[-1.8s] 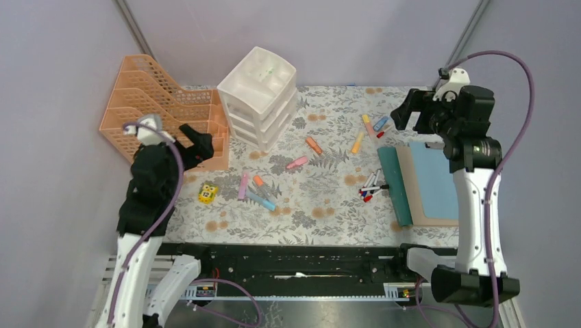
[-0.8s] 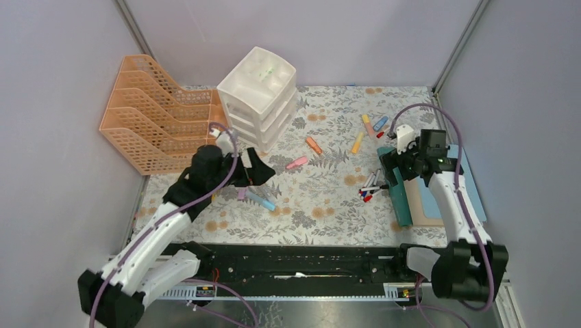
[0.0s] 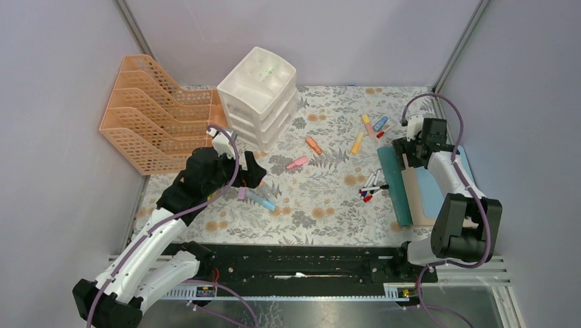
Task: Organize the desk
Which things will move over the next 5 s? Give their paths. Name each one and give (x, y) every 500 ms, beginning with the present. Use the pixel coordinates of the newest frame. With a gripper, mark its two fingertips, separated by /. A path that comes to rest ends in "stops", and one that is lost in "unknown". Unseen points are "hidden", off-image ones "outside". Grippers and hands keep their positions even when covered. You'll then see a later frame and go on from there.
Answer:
tan folder: (432, 185) (432, 185) (432, 185) (431, 183) (420, 180) (393, 178) (389, 179) (386, 179) (386, 179) (383, 179) (363, 174)
robot's left gripper: (242, 166)/(265, 170) (230, 164)/(254, 164) (232, 164)/(255, 165) (234, 164)/(256, 166) (258, 168)/(274, 168) (302, 185)/(313, 179) (327, 176)/(338, 164) (336, 177)/(350, 166) (351, 171)/(360, 164) (355, 166)/(355, 166) (337, 155)/(337, 155)
robot's right gripper: (401, 164)/(423, 158) (395, 173)/(410, 167) (399, 177)/(409, 172) (405, 175)/(406, 175) (388, 173)/(388, 173) (368, 173)/(368, 173) (359, 177)/(359, 177) (361, 175)/(373, 169) (366, 170)/(379, 163) (369, 167)/(382, 160) (362, 171)/(379, 161)

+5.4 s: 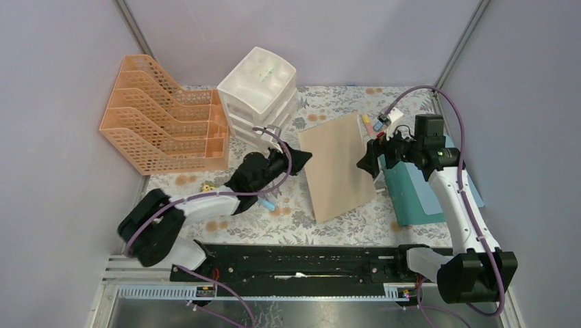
tan folder: (337, 168) (324, 170) (321, 174) (320, 176) (320, 178) (320, 179) (320, 161) (279, 137) (217, 110) (193, 97) (181, 97)
robot's left gripper: (312, 154)/(312, 154) (300, 160)/(300, 160) (293, 172)/(293, 172) (293, 175)/(293, 175) (291, 174)/(291, 174) (289, 171)/(289, 171) (255, 142)/(280, 153) (226, 124)/(251, 128) (190, 128)/(212, 126) (180, 135)/(203, 134) (173, 136)/(199, 136)
robot's right gripper: (358, 164)/(374, 150) (355, 164)/(368, 147) (352, 168)/(361, 147) (347, 166)/(355, 147) (343, 170)/(346, 152) (346, 164)/(346, 164) (347, 153)/(347, 153) (311, 122)/(311, 122) (244, 94)/(244, 94) (214, 93)/(214, 93) (207, 94)/(207, 94)

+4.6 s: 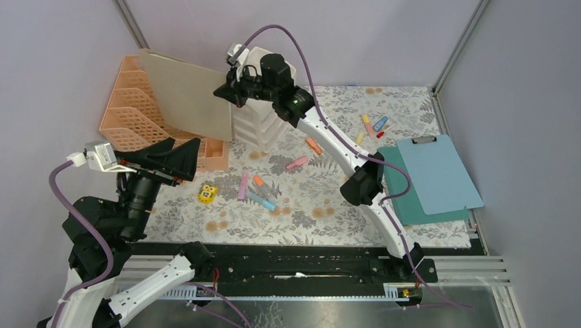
tan folder: (190, 95) (179, 98) (177, 100) (175, 102) (173, 104) (171, 106) (169, 108) (167, 111) (165, 113) stops
robot's left gripper: (176, 136)/(200, 136) (173, 136)/(200, 137) (172, 138)/(199, 139) (172, 138)/(200, 139) (170, 139)/(198, 140) (171, 140)/(198, 140) (183, 136)/(211, 125) (197, 117)/(219, 100) (199, 124)/(216, 108) (203, 119)/(208, 114) (199, 109)/(200, 109)
robot's right gripper: (214, 92)/(214, 92) (203, 96)/(203, 96) (192, 105)/(192, 105) (189, 111)/(189, 111) (192, 123)/(193, 113) (192, 126)/(197, 105) (226, 106)/(230, 81) (315, 144)/(325, 124) (332, 168)/(342, 150) stops

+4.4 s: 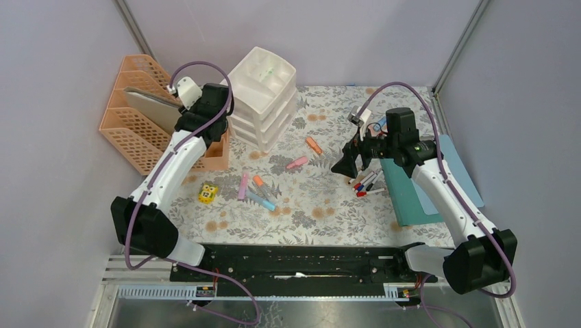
robot's left gripper: (201, 121)/(210, 113) (202, 114)/(203, 113) (192, 100)/(192, 100) (195, 99)/(195, 99) (180, 96)/(180, 96) (170, 89)/(170, 89) (163, 96)/(163, 96) (160, 97)/(160, 97) (155, 94)/(155, 94) (155, 87)/(155, 87) (157, 82)/(157, 82)

